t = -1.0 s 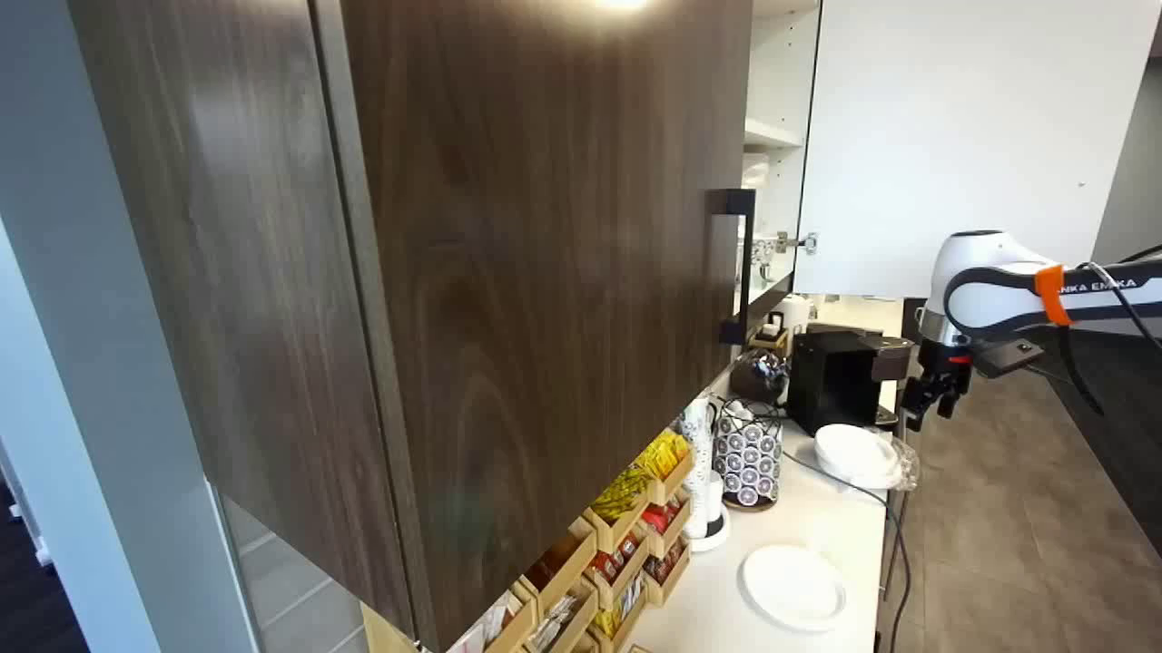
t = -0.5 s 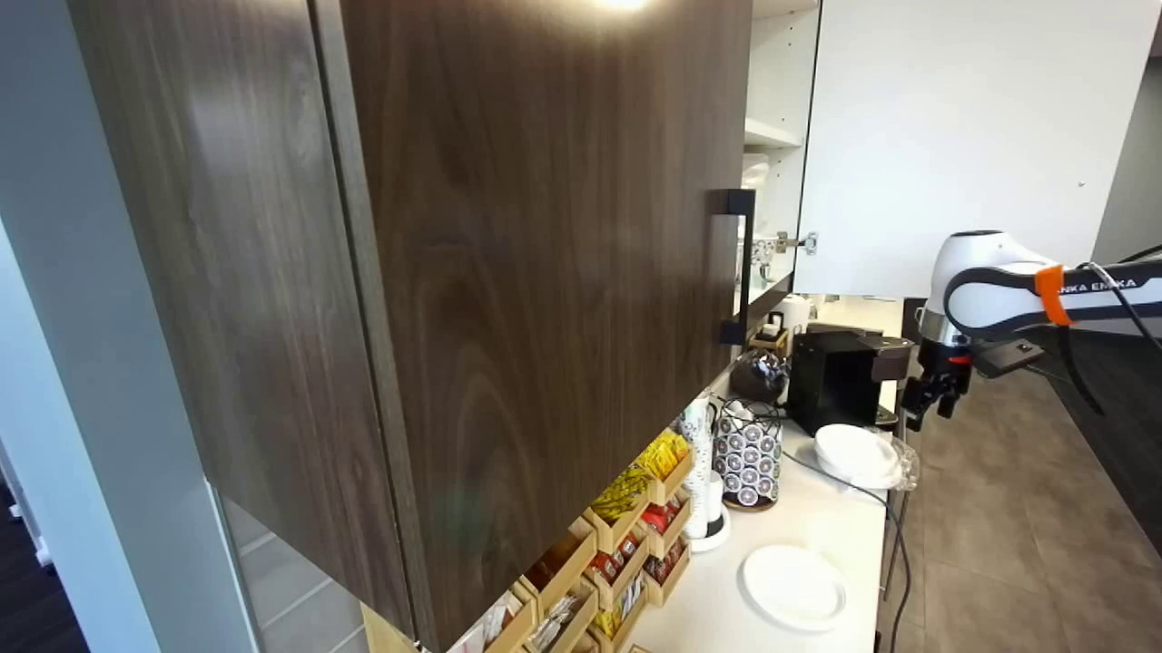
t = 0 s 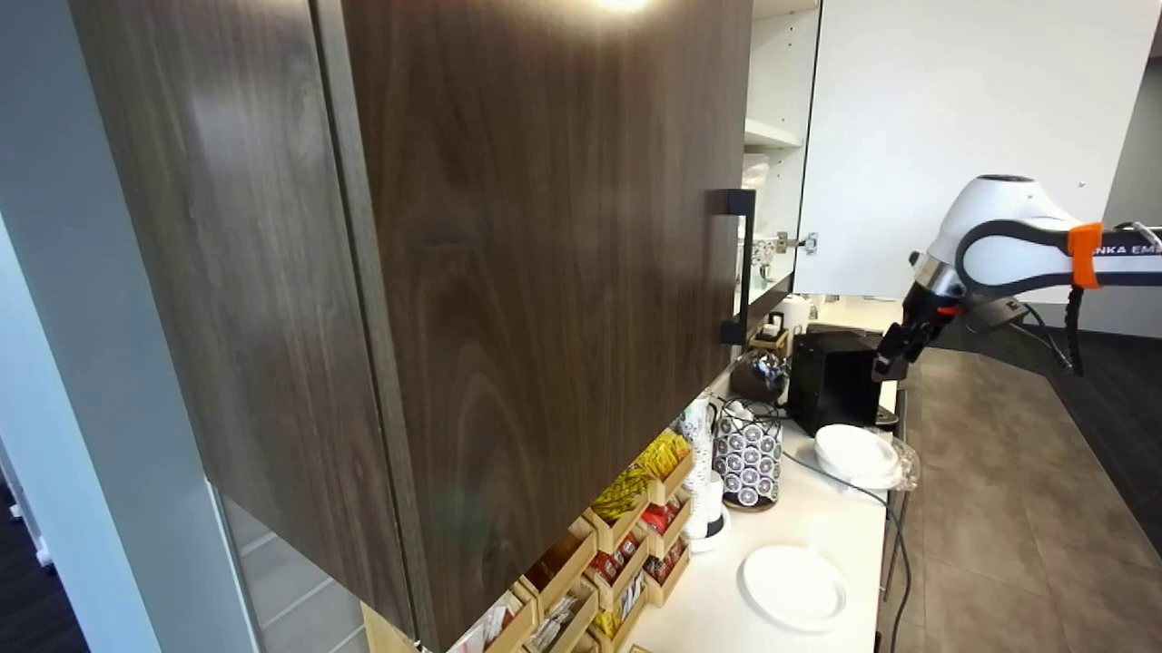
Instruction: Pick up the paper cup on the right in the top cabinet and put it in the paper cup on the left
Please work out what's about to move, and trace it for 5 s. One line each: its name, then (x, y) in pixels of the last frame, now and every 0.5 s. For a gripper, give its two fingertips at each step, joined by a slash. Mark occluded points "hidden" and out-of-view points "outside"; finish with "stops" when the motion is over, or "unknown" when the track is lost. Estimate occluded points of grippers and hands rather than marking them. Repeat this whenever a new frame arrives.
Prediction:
patterned paper cup: (759, 261) (759, 261) (759, 261) (759, 261) (759, 261) (759, 261) (759, 261) (759, 261) (760, 260) (764, 251) (767, 228)
gripper: (907, 362)/(882, 374) (893, 306)/(870, 320) (893, 306)/(870, 320) (881, 280)/(855, 291) (849, 250)/(819, 256) (819, 226)/(785, 225) (798, 227)/(763, 223) (794, 237)/(761, 236) (786, 246)/(773, 245) (784, 222)/(783, 222) (787, 203)/(786, 202)

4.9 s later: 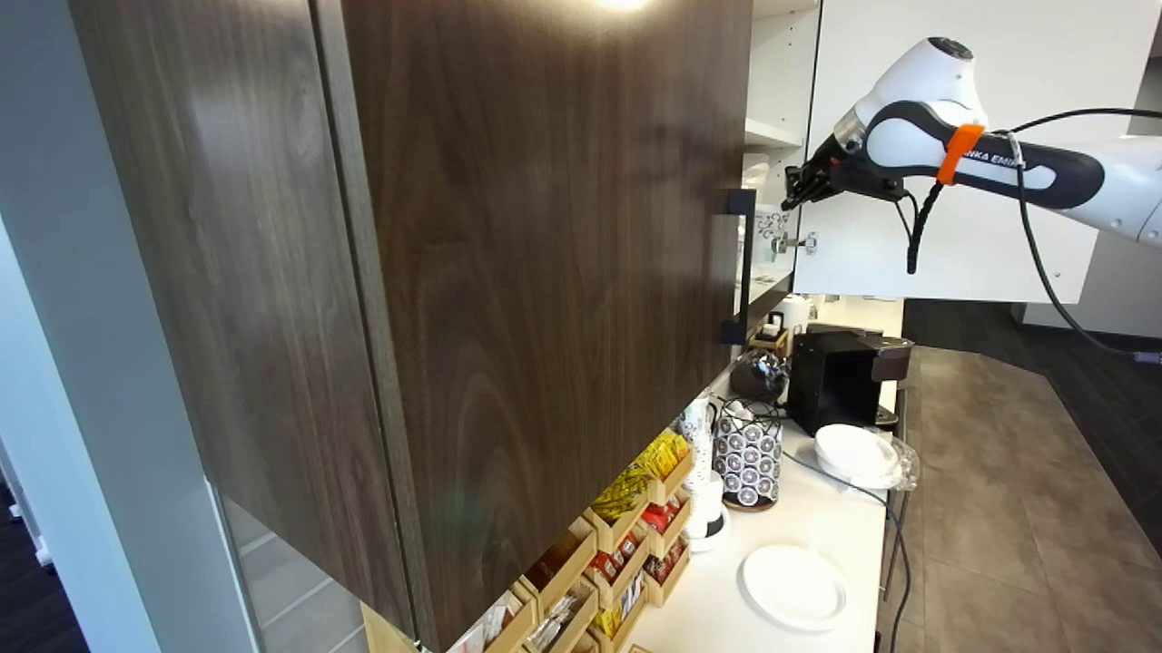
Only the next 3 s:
patterned paper cup: (768, 234) (763, 190) (749, 186) (737, 196) hidden hidden hidden
gripper: (787, 209)/(785, 209) (787, 163)/(785, 163) (761, 159)/(760, 158) (749, 182)/(748, 181) (749, 189)/(747, 188) (753, 193)/(744, 189) (775, 198)/(747, 189)

